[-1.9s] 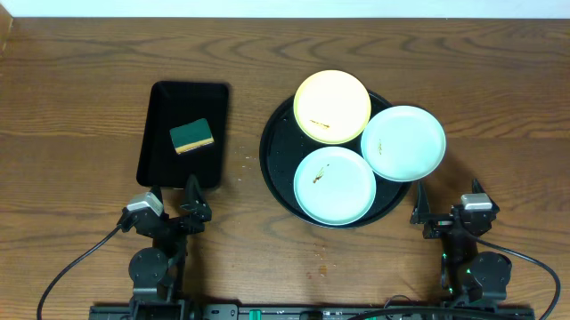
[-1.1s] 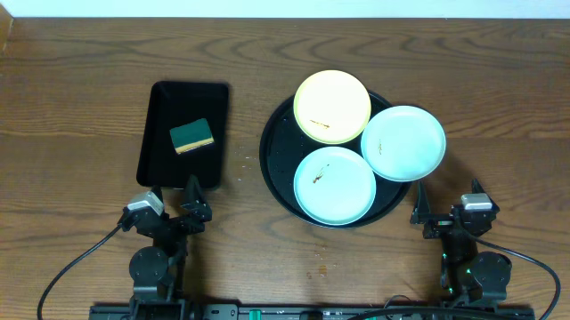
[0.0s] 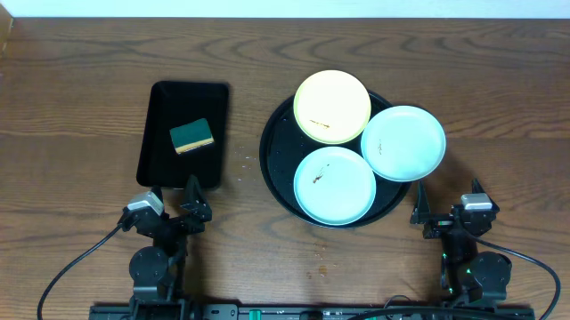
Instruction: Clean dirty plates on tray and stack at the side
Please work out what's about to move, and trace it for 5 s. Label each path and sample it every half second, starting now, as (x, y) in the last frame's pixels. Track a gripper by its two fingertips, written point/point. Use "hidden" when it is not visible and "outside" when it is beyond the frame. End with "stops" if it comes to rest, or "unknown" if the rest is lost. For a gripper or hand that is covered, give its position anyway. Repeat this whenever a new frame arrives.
robot's left gripper: (157, 186)/(193, 178) (157, 186)/(193, 178) (157, 186)/(193, 178) (157, 187)/(193, 179) (132, 163)/(179, 155) (155, 142)/(197, 137) (162, 142)/(203, 137) (163, 146)/(203, 140) (164, 147)/(203, 142) (164, 146)/(200, 142) (163, 117)/(197, 118)
robot's right gripper: (421, 182)/(471, 181) (419, 182)/(467, 181) (422, 178)/(470, 178) (403, 166)/(445, 171) (405, 174)/(426, 178) (375, 199)/(397, 203) (374, 193)/(390, 196) (373, 188)/(381, 190) (365, 195)/(369, 195) (373, 184)/(373, 184) (361, 188)/(372, 186)

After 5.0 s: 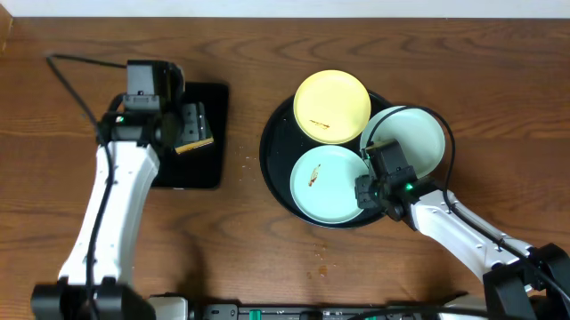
robot's left gripper: (163, 117)/(197, 118) (171, 112)/(178, 113) (161, 121)/(167, 121) (168, 117)/(169, 118) (174, 146)/(175, 146) (150, 132)/(174, 128) (164, 130)/(192, 127) (166, 128)/(194, 126) (166, 129)/(194, 127) (174, 134)/(203, 134) (180, 136)/(208, 136)
robot's right gripper: (361, 188)/(372, 186) (357, 190)/(373, 188) (357, 190)/(373, 188) (356, 190)/(373, 188) (356, 190)/(374, 188) (353, 190)/(377, 187) (359, 201)/(379, 198) (363, 191)/(369, 191) (366, 187)/(367, 187) stops

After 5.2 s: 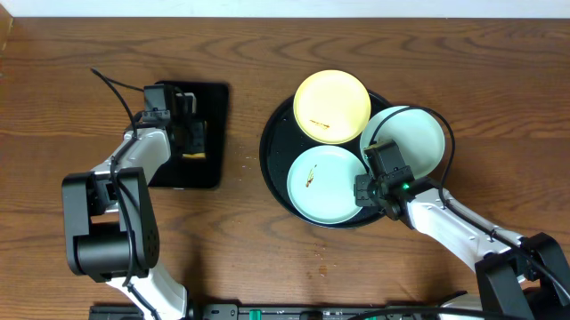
green and yellow sponge: (194, 140) (184, 117) (181, 113) (175, 114) (170, 113) (180, 100) (248, 131) (297, 161) (304, 168) stops
robot's left gripper: (188, 137)/(202, 137) (184, 114)/(186, 114) (181, 110)/(183, 110) (177, 113)/(179, 113) (167, 113)/(169, 113) (181, 99)/(183, 99) (257, 127)/(259, 128) (301, 162)/(303, 163) (305, 162)/(307, 163) (306, 165)/(308, 166) (307, 166)/(309, 167)

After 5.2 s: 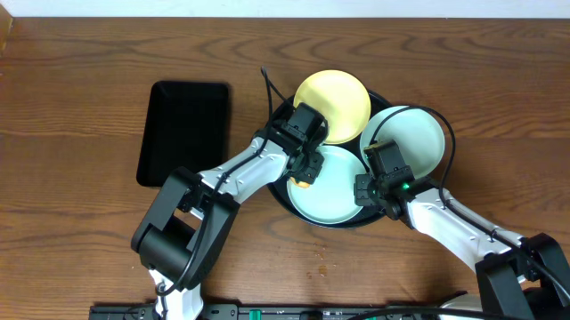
green and yellow sponge: (305, 170) (307, 170) (309, 171) (318, 178) (294, 162) (249, 131) (232, 135) (214, 138) (196, 142) stops
light blue plate: (328, 184) (328, 184) (328, 184) (328, 184) (329, 184) (329, 184) (329, 184) (329, 184) (329, 184) (338, 170) (347, 155)
robot's left gripper: (308, 167)/(310, 168) (311, 168)/(312, 169) (312, 170)/(314, 171) (322, 179)/(324, 180) (328, 183)/(329, 184) (246, 127)/(248, 128) (200, 129)/(203, 129) (184, 138)/(213, 137) (164, 110)/(201, 107) (159, 108)/(198, 105) (158, 108)/(198, 105)
robot's right gripper: (366, 186)/(366, 186) (367, 186)/(367, 186) (367, 186)/(367, 186) (367, 186)/(367, 186) (367, 186)/(367, 186) (367, 186)/(367, 186) (367, 186)/(367, 186) (361, 188)/(375, 188) (367, 185)/(367, 185) (377, 155)/(377, 155) (395, 141)/(395, 141)

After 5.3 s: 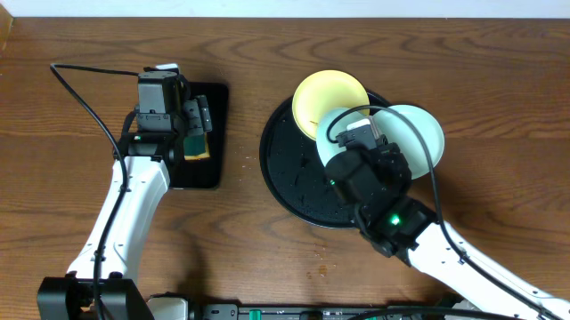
light blue plate: (353, 146) (357, 135) (358, 125) (490, 108) (503, 136) (501, 146) stops
light blue plate: (403, 143) (403, 143) (403, 143) (403, 143) (403, 143) (403, 143) (403, 143) (403, 143) (403, 143) (392, 150) (385, 159)
yellow plate: (331, 107) (331, 107) (331, 107) (331, 107) (331, 107) (331, 107) (331, 107) (331, 107) (331, 107) (320, 108) (317, 108)
robot's right gripper: (383, 138)/(383, 138) (384, 132)/(384, 132) (407, 114)/(407, 114) (535, 127)/(535, 127) (541, 151)/(549, 159) (518, 121)/(541, 140) (409, 119)/(433, 121) (408, 132)/(428, 130) (432, 132)/(454, 133) (432, 150)/(432, 150) (435, 150)/(435, 150)

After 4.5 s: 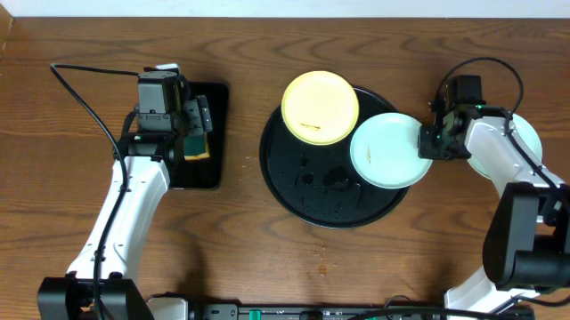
green and yellow sponge: (196, 142) (196, 142) (196, 142) (196, 142) hidden (196, 142) hidden (197, 142) (197, 141) (187, 125) (174, 102)
light blue plate: (392, 150) (385, 159) (370, 174) (364, 175) stops
robot's left gripper: (158, 108)/(198, 105) (158, 108)/(198, 105) (158, 108)/(198, 105) (163, 116)/(202, 114) (181, 144)/(216, 143) (178, 134)/(213, 131) (194, 144)/(199, 144) (184, 133)/(207, 132) (183, 137)/(209, 135) (181, 124)/(183, 124) (162, 101)/(164, 100)
robot's right gripper: (432, 150)/(432, 150) (435, 150)/(435, 150) (409, 168)/(409, 168) (403, 172)/(403, 172) stops

